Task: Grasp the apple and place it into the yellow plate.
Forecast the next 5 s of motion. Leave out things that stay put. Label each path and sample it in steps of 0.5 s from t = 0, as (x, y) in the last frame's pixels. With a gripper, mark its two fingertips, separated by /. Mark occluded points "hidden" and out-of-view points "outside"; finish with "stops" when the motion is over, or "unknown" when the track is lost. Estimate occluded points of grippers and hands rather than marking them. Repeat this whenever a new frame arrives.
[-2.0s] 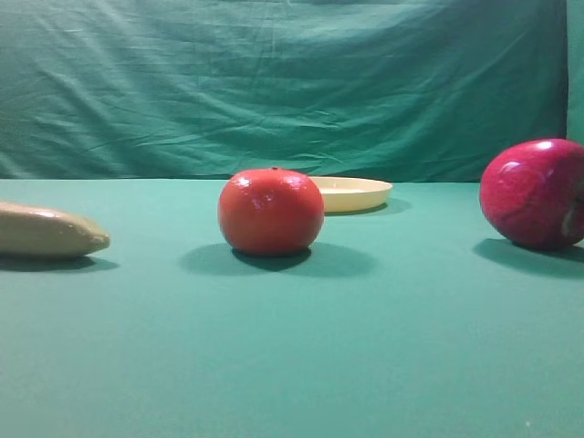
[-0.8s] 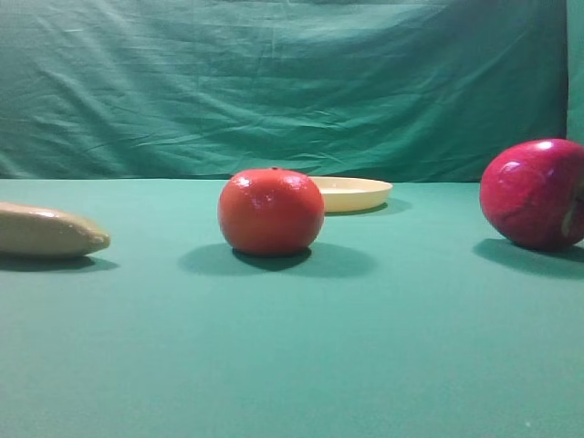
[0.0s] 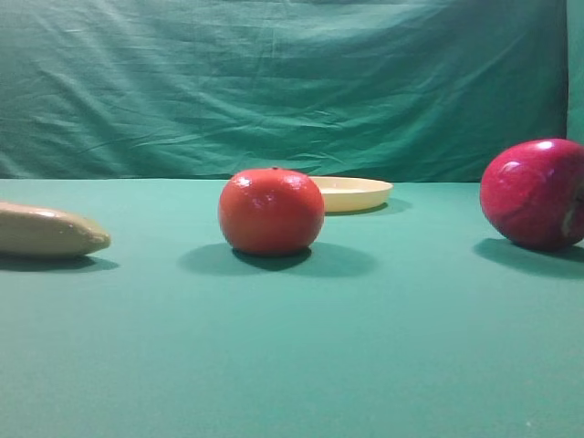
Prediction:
red apple: (537, 194) (537, 194) (537, 194) (537, 194) (537, 194) (539, 194) (547, 194) (497, 108) (421, 41) (339, 120) (333, 161)
black robot gripper: outside outside outside outside (570, 27)/(582, 17) (519, 110)/(582, 99) (502, 202)/(582, 185) (447, 134)/(543, 114) (379, 58)/(451, 42) (302, 133)/(367, 121) (291, 152)/(357, 144)

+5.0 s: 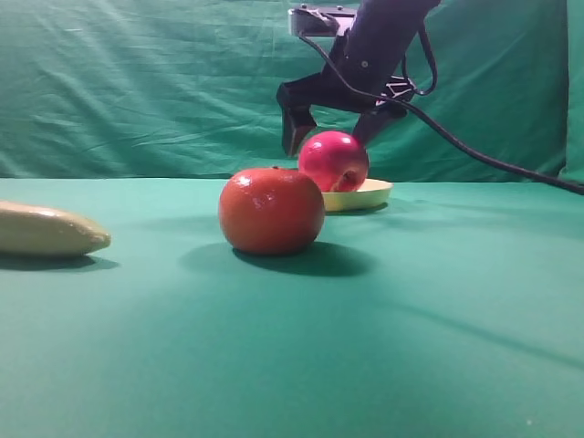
red apple: (333, 164) (328, 163) (318, 163) (308, 164) (299, 165) (291, 167) stops
black robot gripper: (290, 153)/(357, 146) (313, 76)/(367, 69) outside outside outside outside outside outside outside outside outside

